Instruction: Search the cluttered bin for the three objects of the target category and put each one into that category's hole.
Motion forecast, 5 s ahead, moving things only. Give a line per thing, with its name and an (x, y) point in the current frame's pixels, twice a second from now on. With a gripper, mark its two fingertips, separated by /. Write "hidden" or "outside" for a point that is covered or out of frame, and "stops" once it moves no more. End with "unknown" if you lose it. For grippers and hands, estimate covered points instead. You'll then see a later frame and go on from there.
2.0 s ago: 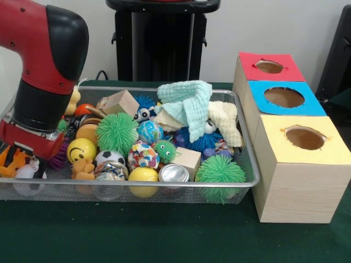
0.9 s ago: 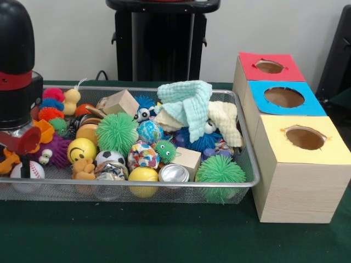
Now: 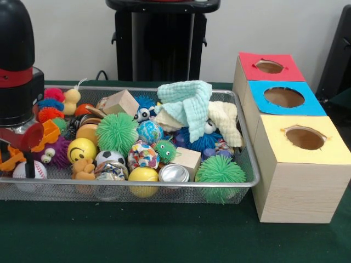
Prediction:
orange plastic building block: (29, 146) (30, 146) (23, 149) (29, 153) (58, 157) (78, 162) (82, 163) (82, 162) (81, 158) (80, 155) (76, 151)
white baseball: (30, 176) (32, 177) (34, 178) (37, 180) (54, 181) (56, 180) (40, 179) (31, 180) stops
purple spiky toy: (46, 150) (46, 150) (45, 150) (46, 151) (40, 151) stops
crushed metal can: (111, 180) (111, 180) (111, 180) (111, 180) (111, 180) (118, 179) (122, 178) (123, 176) (125, 171) (121, 173) (116, 179)
yellow tennis ball: (144, 182) (144, 182) (144, 182) (144, 182) (144, 182) (149, 182) (152, 181) (153, 181) (154, 180) (152, 181) (151, 182)
silver-topped can: (174, 179) (174, 179) (174, 179) (174, 179) (174, 179) (179, 179) (183, 179) (184, 179) (185, 179) (182, 179) (182, 179)
gripper: (23, 177)/(5, 170) (27, 180)/(9, 173) (14, 178)/(14, 178) (20, 182)/(20, 182) (50, 183)/(50, 183) (91, 191)/(83, 190) (97, 194)/(76, 190) (97, 193)/(77, 189) (100, 182)/(80, 178) (97, 174)/(77, 170) (91, 167)/(72, 162)

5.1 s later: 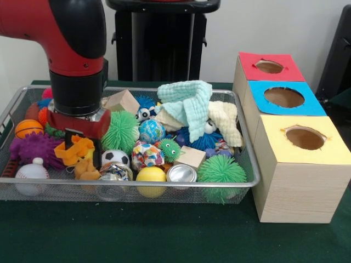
orange plastic building block: (75, 150) (79, 134) (86, 99) (85, 74) (91, 82) (106, 94) (129, 107) (156, 121) (166, 120) (166, 116) (162, 110)
gripper: (90, 166)/(71, 161) (92, 158)/(72, 153) (93, 113)/(72, 108) (90, 90)/(69, 84) (96, 100)/(75, 95) (115, 111)/(94, 106) (146, 124)/(124, 120) (173, 138)/(149, 134) (166, 135)/(157, 134) (164, 132)/(164, 132) (165, 126)/(163, 126)

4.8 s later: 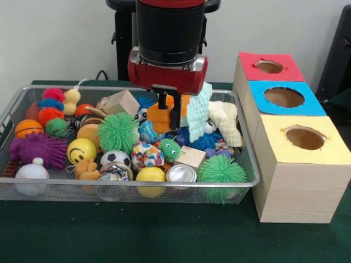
orange plastic building block: (167, 112) (156, 106) (154, 100) (154, 97) (145, 125) (126, 256) (125, 261) stops
gripper: (165, 129)/(165, 129) (177, 123)/(151, 119) (175, 114)/(147, 110) (151, 110)/(151, 110) (149, 114)/(140, 113) (156, 120)/(130, 116) (156, 121)/(129, 117) (148, 129)/(121, 124) (122, 145)/(96, 139) (115, 188)/(90, 183) (130, 237)/(104, 232)

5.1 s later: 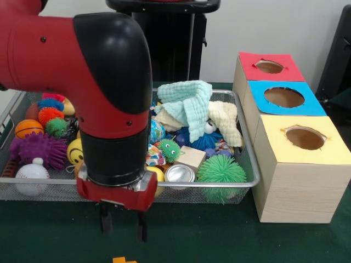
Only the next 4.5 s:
gripper: (133, 241)/(107, 235) (130, 231)/(103, 225) (122, 169)/(91, 163) (94, 125)/(63, 119) (73, 137)/(46, 131) (71, 140)/(47, 135) (61, 138)/(39, 133) (39, 134)/(19, 129) (45, 127)/(26, 123) (50, 113)/(33, 110)

